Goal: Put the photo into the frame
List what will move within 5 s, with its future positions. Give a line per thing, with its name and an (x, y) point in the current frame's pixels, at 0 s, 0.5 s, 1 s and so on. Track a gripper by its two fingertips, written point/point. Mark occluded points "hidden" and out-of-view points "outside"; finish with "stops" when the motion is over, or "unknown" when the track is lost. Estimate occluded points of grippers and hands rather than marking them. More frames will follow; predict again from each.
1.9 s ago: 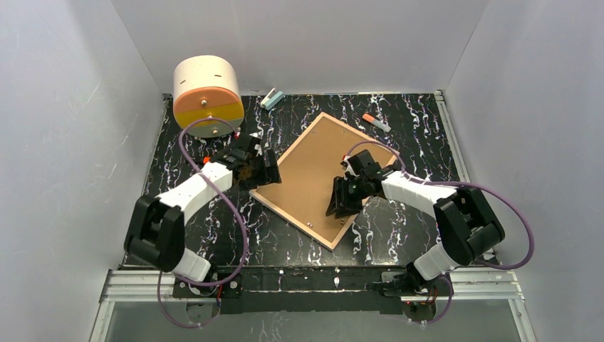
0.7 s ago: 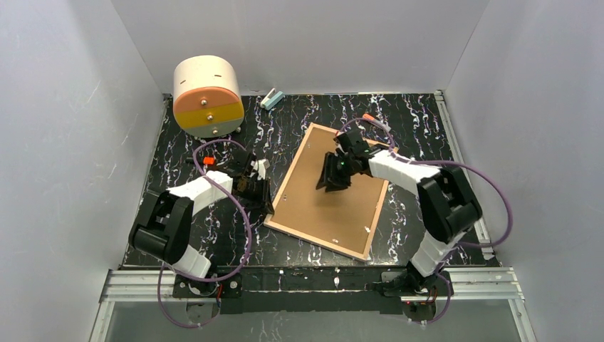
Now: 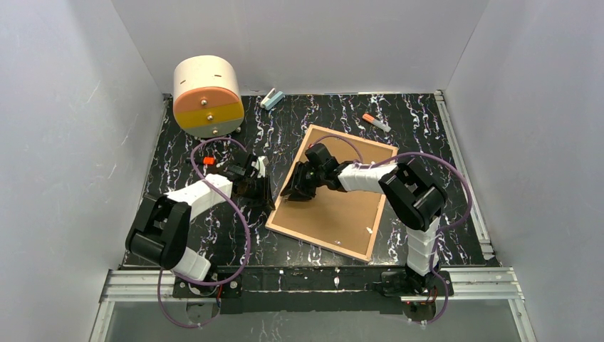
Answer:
wooden picture frame: (336, 190) (336, 190) (336, 190) (336, 190) (336, 191) (335, 201) (332, 211) stops
robot's left gripper: (269, 208)/(274, 207) (274, 207)/(277, 206) (273, 198)/(283, 197) (281, 168)/(295, 169) (290, 170)/(294, 170) (287, 188)/(290, 188) (278, 196)/(290, 196) (284, 194)/(289, 194) (284, 194)/(288, 194) (283, 194)/(288, 194) (280, 191)/(287, 190)
robot's right gripper: (282, 194)/(289, 198) (277, 193)/(284, 197) (296, 168)/(305, 173) (324, 154)/(335, 159) (331, 156)/(341, 161) (324, 166)/(332, 170) (309, 166)/(317, 170) (294, 161)/(301, 165) (290, 163)/(296, 167) stops

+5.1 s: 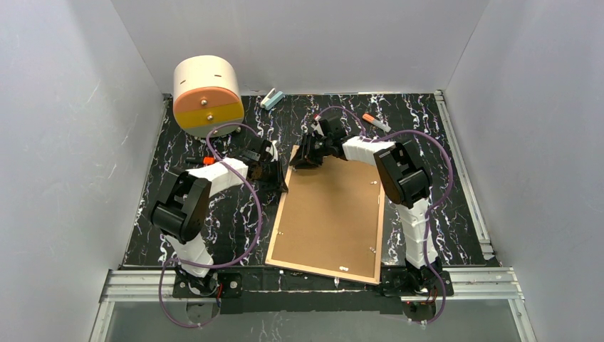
robot's left gripper: (283, 190)/(286, 189) (283, 190)/(287, 190) (283, 189)/(286, 189) (279, 181)/(285, 180) (282, 181)/(286, 180) (283, 181)/(286, 181) (283, 180)/(286, 180) (275, 176)/(289, 175) (282, 161)/(292, 159) stops
robot's right gripper: (290, 164)/(295, 167) (287, 167)/(291, 170) (297, 152)/(303, 156) (322, 157)/(331, 162) (320, 152)/(328, 157) (319, 147)/(326, 152) (316, 144)/(323, 149) (319, 143)/(326, 148) (319, 144)/(324, 149) (317, 144)/(320, 148) (315, 143)/(318, 146)

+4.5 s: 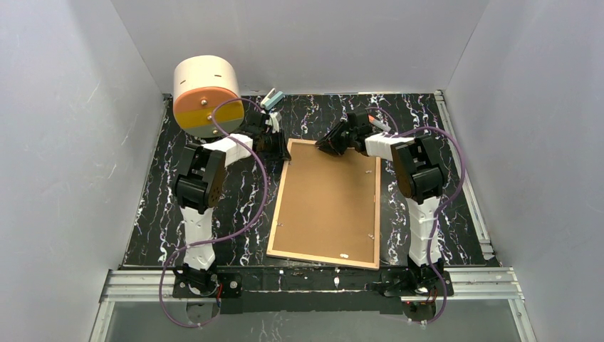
wooden picture frame: (328, 201) (328, 200) (328, 199) (328, 199) (328, 199) (325, 199) (325, 199) (325, 199) (325, 199) (321, 196) (315, 189)
robot's left gripper: (286, 159)/(291, 158) (286, 158)/(290, 158) (282, 151)/(293, 150) (276, 157)/(289, 155) (268, 179)/(281, 177) (270, 183)/(280, 181) (272, 182)/(280, 181) (272, 181)/(280, 180) (274, 181)/(280, 180) (279, 171)/(285, 170) (274, 152)/(285, 151)
robot's right gripper: (317, 144)/(320, 148) (315, 143)/(318, 146) (339, 126)/(351, 134) (364, 156)/(382, 165) (369, 165)/(379, 171) (364, 167)/(377, 173) (365, 170)/(375, 173) (366, 172)/(376, 174) (366, 173)/(376, 177) (363, 178)/(374, 183) (355, 168)/(366, 174)

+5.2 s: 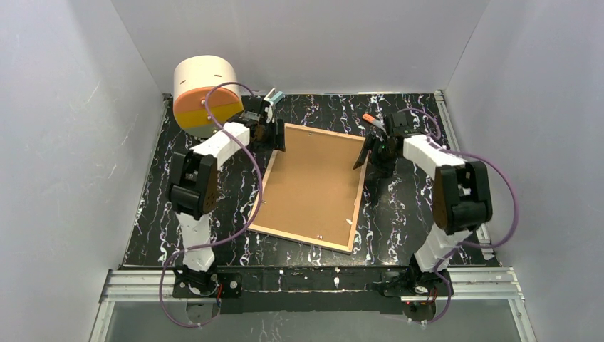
robot's left gripper: (265, 151)/(284, 149) (252, 174)/(272, 172) (249, 192)/(267, 190) (247, 198)/(264, 196) (248, 197)/(263, 195) (248, 197)/(262, 195) (248, 198)/(262, 196) (249, 198)/(261, 196) (248, 199)/(256, 198) (248, 199)/(256, 198) (238, 199)/(259, 196)
robot's right gripper: (355, 167)/(372, 176) (344, 205)/(362, 209) (349, 220)/(354, 221) (348, 224)/(356, 225) (349, 224)/(355, 225) (346, 224)/(359, 225) (347, 227)/(357, 228) (349, 227)/(353, 227) (350, 220)/(358, 222) (351, 207)/(366, 213) (337, 193)/(350, 195)

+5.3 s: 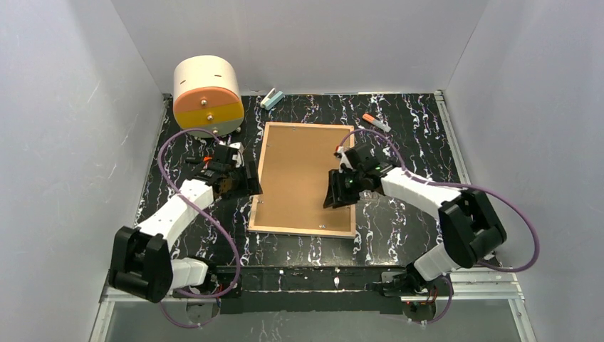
robot's left gripper: (241, 195)/(261, 191) (277, 218)/(292, 220) (285, 235)/(295, 238) (273, 235)/(283, 237) (273, 234)/(283, 236) (273, 234)/(283, 236) (276, 232)/(286, 235) (282, 229)/(291, 232) (270, 221)/(291, 225) (235, 212)/(259, 209) (241, 207)/(250, 207)
robot's right gripper: (324, 205)/(332, 206) (321, 219)/(328, 218) (321, 221)/(325, 220) (319, 225)/(323, 224) (316, 227)/(319, 226) (316, 226)/(320, 226) (312, 227)/(314, 227) (306, 227)/(310, 226) (307, 219)/(313, 218) stops

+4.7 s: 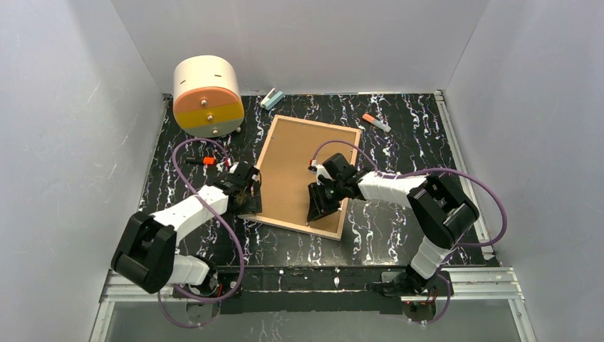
robot's left gripper: (232, 212)/(255, 210) (242, 207)/(247, 207) stops

